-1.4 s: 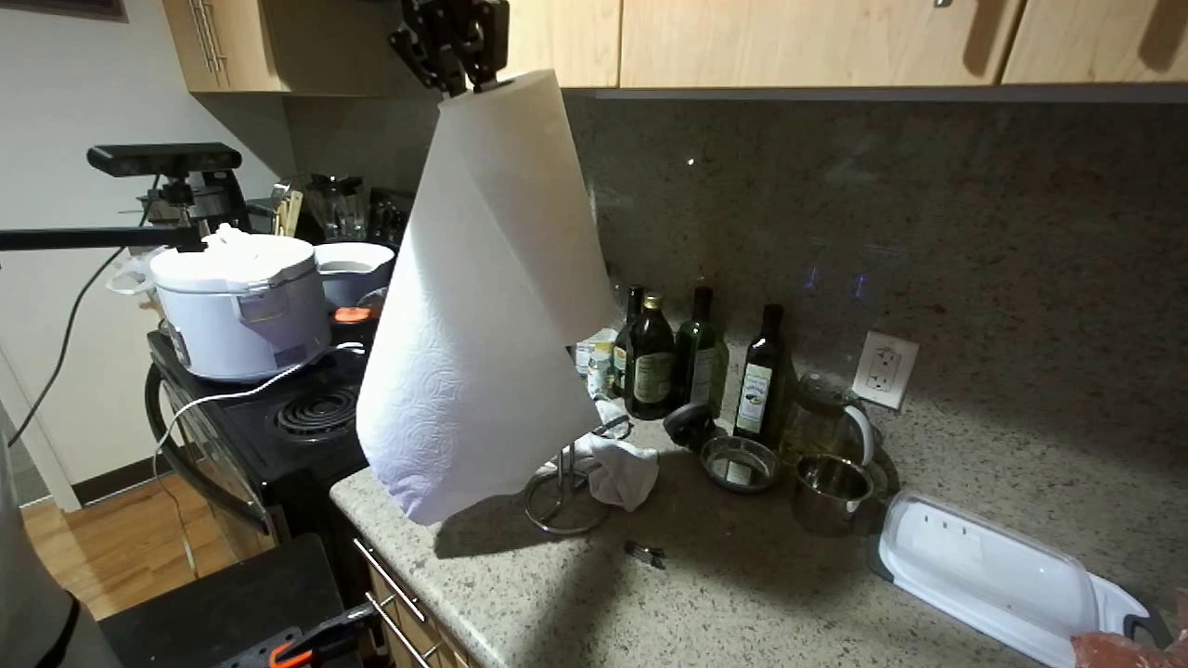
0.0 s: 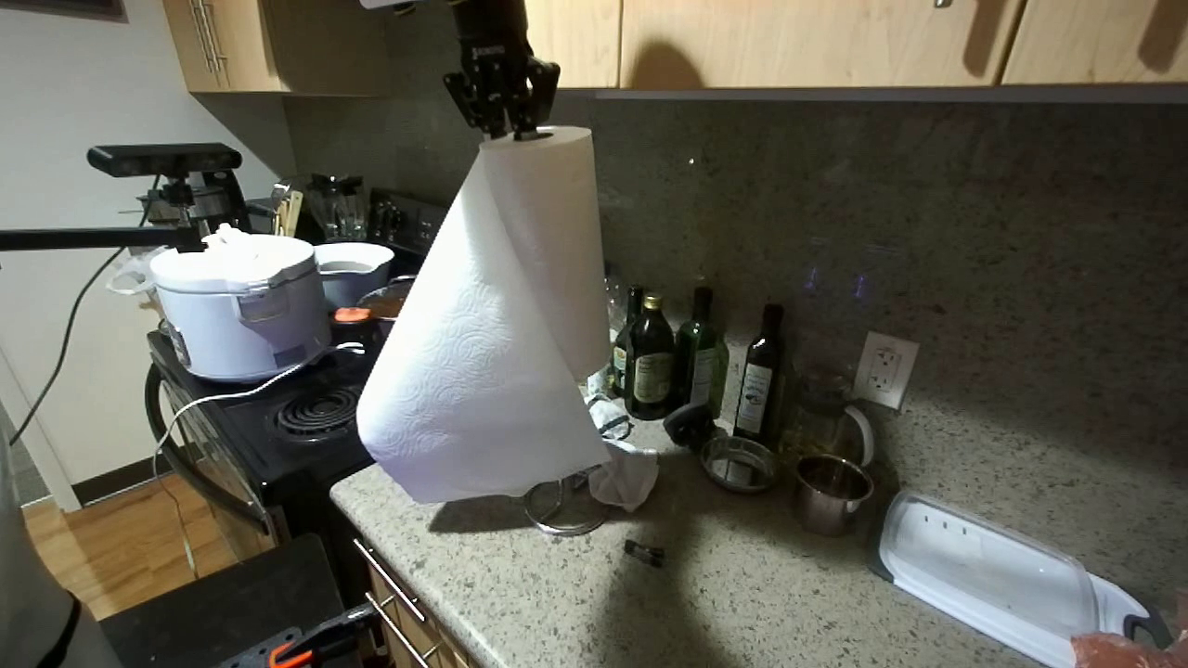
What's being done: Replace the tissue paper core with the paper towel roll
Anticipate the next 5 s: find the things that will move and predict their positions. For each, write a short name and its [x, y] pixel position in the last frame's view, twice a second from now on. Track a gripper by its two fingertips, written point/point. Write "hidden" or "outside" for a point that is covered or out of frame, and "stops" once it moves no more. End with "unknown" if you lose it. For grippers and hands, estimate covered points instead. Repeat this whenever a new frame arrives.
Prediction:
white paper towel roll: [544, 260] [545, 280] [547, 300] [548, 321] [544, 344] [544, 364] [542, 381] [537, 409] [536, 420] stops
gripper: [528, 166]/[509, 166] [535, 186]/[516, 184] [538, 209]/[519, 207] [540, 229]/[522, 226] [539, 252]/[520, 248] [542, 275]/[524, 269] [545, 297]/[527, 291] [544, 303]/[521, 295] [548, 290]/[512, 278] [551, 250]/[510, 240] [554, 211]/[492, 202]

